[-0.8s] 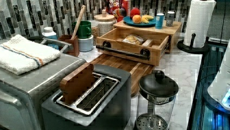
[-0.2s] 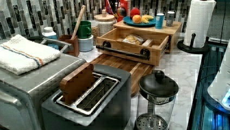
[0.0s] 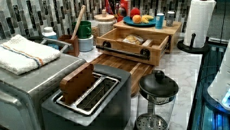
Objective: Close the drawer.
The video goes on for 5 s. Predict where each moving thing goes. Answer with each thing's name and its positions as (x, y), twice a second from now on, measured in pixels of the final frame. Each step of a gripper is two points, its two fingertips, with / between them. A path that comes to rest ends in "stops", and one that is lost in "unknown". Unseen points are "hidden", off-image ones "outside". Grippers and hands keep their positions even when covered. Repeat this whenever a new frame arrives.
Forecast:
wooden drawer with black handle: (132, 47) (132, 47) (132, 47) (132, 47) (132, 47) (132, 47) (132, 46) (134, 45) (136, 43) (139, 41) (142, 39)
black robot gripper: (113, 14)/(117, 13) (107, 23)/(123, 20) (109, 34)/(119, 32) (110, 45)/(113, 43) (111, 54)/(113, 52) (119, 62)/(120, 60) (126, 62)/(127, 60) (130, 59)/(130, 57) (132, 55)/(132, 53) (134, 48)/(135, 47) (136, 43)/(137, 42)

